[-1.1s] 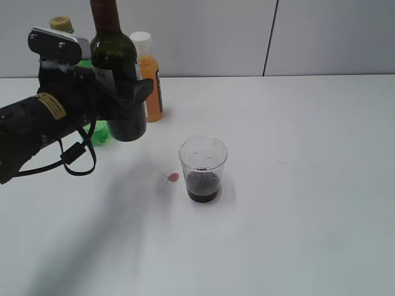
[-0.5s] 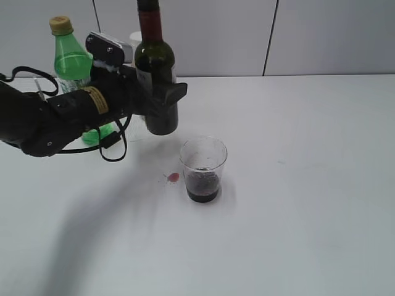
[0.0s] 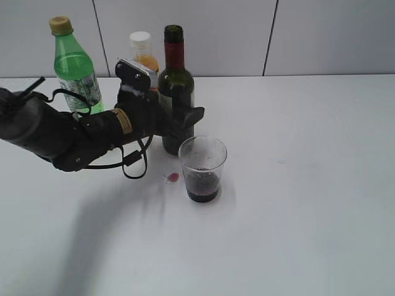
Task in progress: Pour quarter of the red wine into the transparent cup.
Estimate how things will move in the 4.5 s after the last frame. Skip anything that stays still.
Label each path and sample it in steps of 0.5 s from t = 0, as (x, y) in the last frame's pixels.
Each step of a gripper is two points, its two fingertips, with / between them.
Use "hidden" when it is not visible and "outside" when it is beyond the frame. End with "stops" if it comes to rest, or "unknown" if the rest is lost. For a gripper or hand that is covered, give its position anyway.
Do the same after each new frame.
robot's left gripper: (179, 98)/(199, 110) (177, 99)/(198, 110) (166, 95)/(187, 105) (175, 98)/(195, 112) (174, 72)/(196, 87) (163, 2)/(190, 19) outside outside outside outside

